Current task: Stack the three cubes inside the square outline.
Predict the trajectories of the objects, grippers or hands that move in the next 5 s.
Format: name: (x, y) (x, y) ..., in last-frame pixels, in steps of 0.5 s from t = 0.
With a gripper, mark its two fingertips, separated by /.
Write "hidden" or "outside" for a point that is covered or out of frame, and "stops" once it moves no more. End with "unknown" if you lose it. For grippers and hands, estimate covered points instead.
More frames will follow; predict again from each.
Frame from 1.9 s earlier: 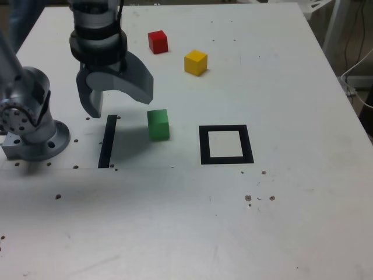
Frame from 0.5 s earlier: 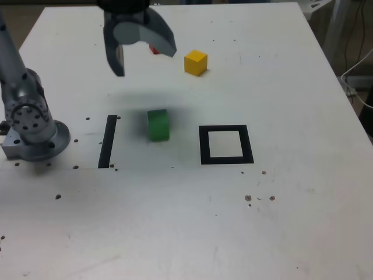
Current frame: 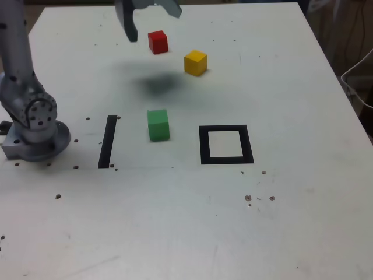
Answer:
red cube: (158, 43) (158, 43) (158, 43) (158, 43) (158, 43) (158, 43) (159, 44) (165, 45) (174, 48) (183, 50) (198, 76)
gripper: (176, 32)/(134, 36) (171, 22)/(134, 25) (169, 27)/(135, 28) (174, 38)/(142, 38) (175, 42)/(146, 42) (169, 46)/(148, 46) (164, 47)/(150, 48) (168, 45)/(157, 46) (177, 18)/(164, 19) (188, 55)/(174, 55) (206, 97)/(191, 96)

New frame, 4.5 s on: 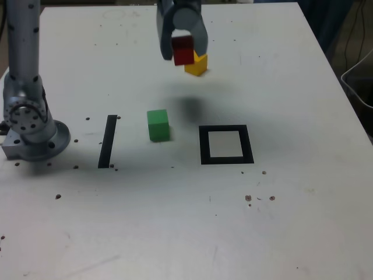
red cube: (183, 50) (198, 76) (212, 101) (221, 119) (220, 128) (220, 134) stops
gripper: (188, 55)/(174, 55) (206, 97)/(191, 96) (218, 114)/(203, 113) (226, 123)/(211, 121) (232, 134)/(209, 131) (244, 139)/(209, 134) (251, 138)/(204, 131) (238, 108)/(188, 98) (216, 68)/(172, 55) (214, 59)/(176, 47) (209, 73)/(181, 62)

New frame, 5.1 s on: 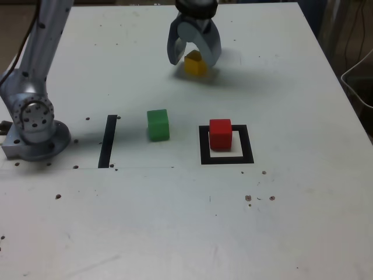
yellow cube: (196, 63) (195, 60) (194, 57) (200, 46) (205, 71) (210, 95) (216, 107) (217, 112) (218, 114) (220, 117) (221, 117)
gripper: (207, 73)/(183, 64) (197, 68)/(187, 65) (194, 67)/(187, 64) (203, 48)/(196, 46) (203, 69)/(195, 67) (211, 99)/(202, 97) (216, 112)/(207, 110) (221, 117)/(207, 114) (227, 119)/(209, 116) (249, 124)/(209, 117) (255, 123)/(205, 113)

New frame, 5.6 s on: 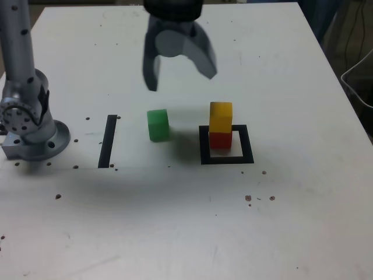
green cube: (158, 125) (158, 125) (158, 125) (158, 125) (155, 119) (156, 107) (172, 69) (197, 57) (212, 75) (217, 86) (220, 95)
gripper: (210, 91)/(157, 84) (178, 113)/(127, 105) (176, 123)/(131, 118) (172, 130)/(140, 126) (173, 133)/(156, 132) (152, 115)/(144, 114) (172, 70)/(166, 69) (201, 66)/(193, 65) (213, 83)/(205, 82) (214, 92)/(207, 91) (217, 100)/(209, 99)

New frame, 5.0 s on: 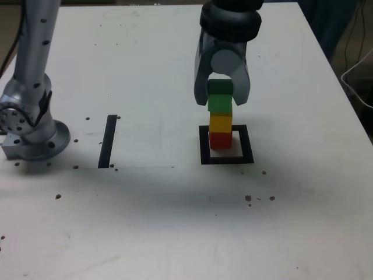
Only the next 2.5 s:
gripper: (217, 100)/(210, 99) (226, 105)/(212, 103) (260, 111)/(207, 102) (256, 96)/(201, 90) (216, 81)/(158, 75) (160, 110)/(107, 103)

